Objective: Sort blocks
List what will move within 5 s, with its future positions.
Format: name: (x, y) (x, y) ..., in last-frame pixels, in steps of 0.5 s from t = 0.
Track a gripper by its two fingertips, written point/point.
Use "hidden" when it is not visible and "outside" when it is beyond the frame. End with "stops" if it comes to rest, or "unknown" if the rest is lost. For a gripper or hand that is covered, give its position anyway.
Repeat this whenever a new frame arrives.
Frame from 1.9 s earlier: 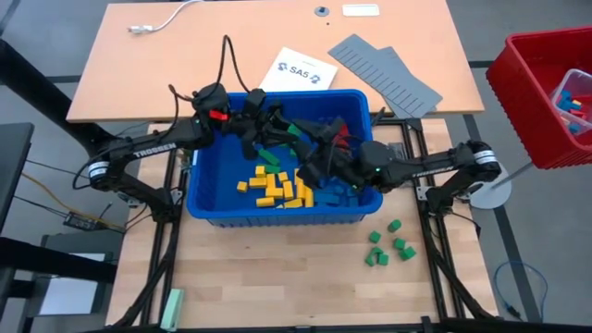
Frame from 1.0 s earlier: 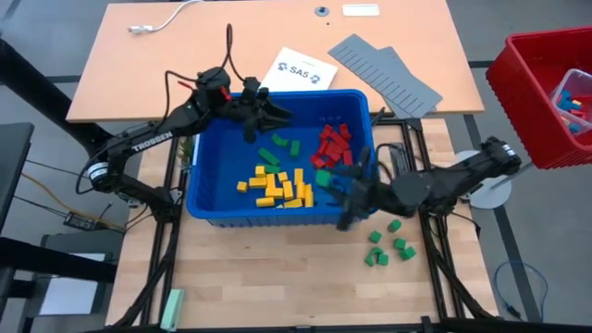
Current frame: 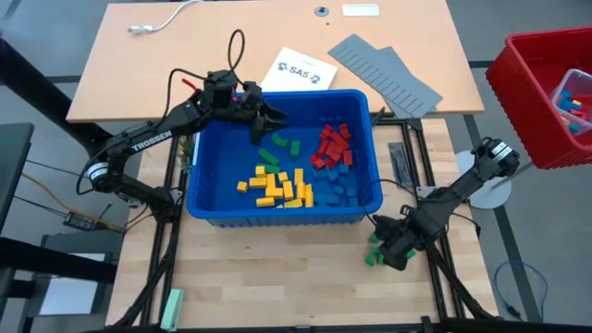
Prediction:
green rectangular block: (295, 148) (295, 148) (295, 148) (295, 148) (295, 148) hidden hidden hidden hidden (298, 132) (297, 128)
robot's left gripper: (286, 115)/(287, 124) (287, 117)/(288, 126) (281, 129)/(288, 137) (284, 139)/(290, 146) (285, 142)/(290, 147) (293, 140)/(293, 141) (294, 135)/(297, 140) (291, 142)/(301, 150) (293, 144)/(301, 150) (299, 140)/(303, 144) (303, 120)/(303, 127)
robot's right gripper: (393, 245)/(396, 238) (390, 246)/(397, 231) (387, 242)/(394, 229) (386, 242)/(392, 231) (385, 242)/(390, 232) (383, 244)/(388, 236) (374, 232)/(378, 225) (375, 231)/(379, 224) (375, 230)/(379, 223) (375, 229)/(376, 225) (341, 178)/(346, 165)

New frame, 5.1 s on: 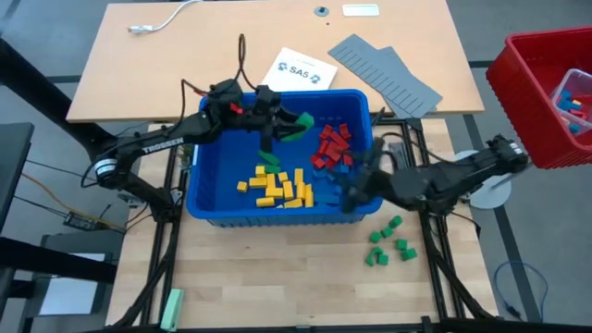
green rectangular block: (297, 127) (297, 126) (299, 127) (306, 130) (327, 147) (339, 188) (329, 221) (349, 248) (376, 254) hidden hidden
robot's left gripper: (305, 120)/(304, 127) (307, 120)/(304, 126) (308, 119)/(305, 125) (309, 119)/(306, 127) (300, 106)/(296, 113) (298, 112)/(293, 119) stops
robot's right gripper: (328, 166)/(336, 150) (300, 136)/(314, 116) (296, 133)/(309, 113) (298, 131)/(310, 115) (318, 148)/(335, 132) (331, 194)/(347, 174) (322, 231)/(329, 207) (346, 263)/(352, 248) (387, 260)/(395, 244) (392, 254)/(404, 240) (391, 259)/(402, 241)

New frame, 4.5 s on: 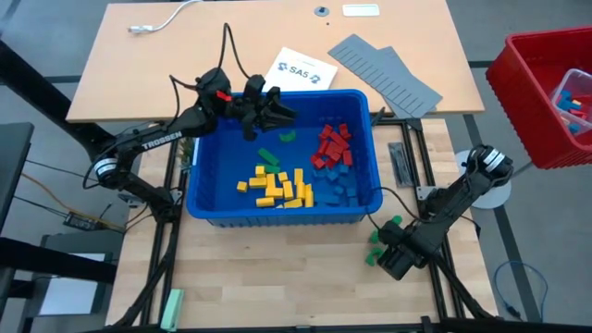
long green block: (268, 156) (268, 156) (268, 156) (268, 156) (268, 156) (268, 156) hidden hidden (276, 126) (284, 131) (293, 150)
robot's left gripper: (297, 114)/(293, 121) (297, 115)/(293, 122) (299, 115)/(298, 122) (268, 118)/(270, 128) (270, 143)/(268, 151) (270, 150)/(267, 158) (270, 153)/(266, 160) (269, 154)/(268, 157) (276, 127)/(276, 131) (292, 135)/(291, 140) (302, 155)/(300, 160)
robot's right gripper: (392, 254)/(403, 241) (391, 258)/(402, 240) (364, 222)/(374, 202) (351, 180)/(366, 160) (349, 180)/(362, 160) (348, 182)/(361, 162) (348, 182)/(360, 162) (347, 185)/(359, 165) (337, 186)/(348, 166) (307, 170)/(319, 148) (292, 164)/(297, 146)

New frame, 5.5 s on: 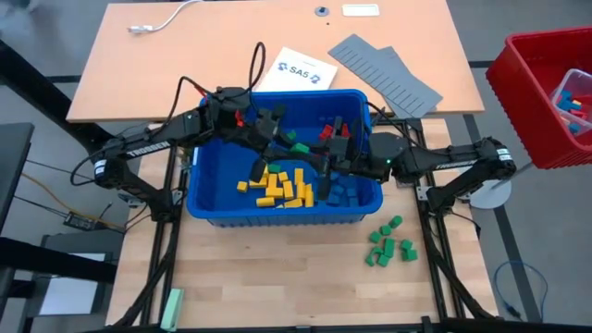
long green block: (296, 149) (297, 148) (316, 146) (333, 152) hidden hidden hidden hidden (404, 228) stops
robot's left gripper: (303, 153)/(301, 159) (304, 151)/(302, 158) (299, 135)/(296, 150) (283, 120)/(283, 135) (277, 125)/(278, 139) (277, 125)/(277, 140) (281, 129)/(281, 143) (280, 127)/(281, 141) (283, 120)/(286, 132) (282, 133)/(288, 141) (279, 132)/(287, 137)
robot's right gripper: (294, 149)/(295, 146) (294, 149)/(295, 146) (314, 141)/(316, 138) (339, 175)/(340, 171) (367, 239)/(368, 237) (389, 235)/(390, 232) (395, 229)/(399, 225) (396, 237)/(404, 226) (353, 186)/(362, 174) (342, 165)/(353, 156) (344, 162)/(354, 153)

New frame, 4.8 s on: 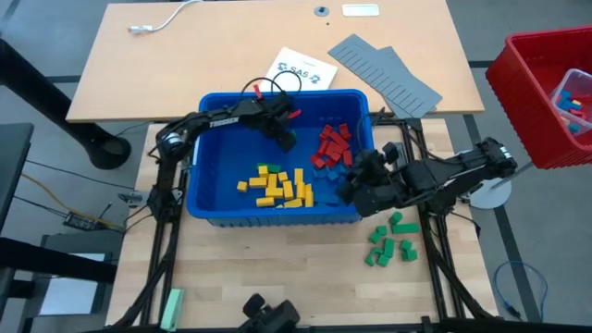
green arch block: (288, 137) hidden hidden hidden hidden hidden hidden (302, 150) (306, 151) (310, 153) hidden
robot's left gripper: (276, 135)/(284, 141) (278, 129)/(287, 134) (277, 135)/(286, 139) (283, 136)/(285, 137) (288, 131)/(289, 132) (294, 120)/(295, 122) (295, 131)/(295, 133) (302, 141)/(302, 143) (308, 147)/(308, 149) (306, 140)/(305, 144) (290, 127)/(289, 132)
robot's right gripper: (344, 161)/(354, 152) (344, 164)/(354, 155) (344, 164)/(354, 155) (344, 165)/(353, 156) (344, 166)/(353, 157) (343, 169)/(352, 159) (319, 171)/(329, 155) (296, 164)/(304, 145) (297, 157)/(302, 145) (302, 152)/(306, 144) (317, 182)/(319, 173)

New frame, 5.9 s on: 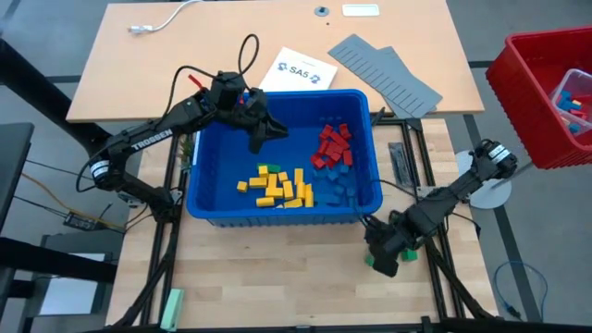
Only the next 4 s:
robot's left gripper: (287, 129)/(287, 135) (287, 129)/(287, 135) (286, 131)/(286, 136) (272, 127)/(273, 132) (222, 115)/(228, 120) (202, 124)/(208, 127) (232, 120)/(240, 128) (264, 143)/(265, 154) (269, 156)/(269, 167)
robot's right gripper: (381, 253)/(383, 246) (390, 245)/(395, 236) (377, 232)/(386, 220) (353, 182)/(363, 170) (363, 151)/(374, 144) (371, 141)/(384, 134) (357, 133)/(371, 123) (342, 137)/(352, 126) (340, 141)/(349, 130)

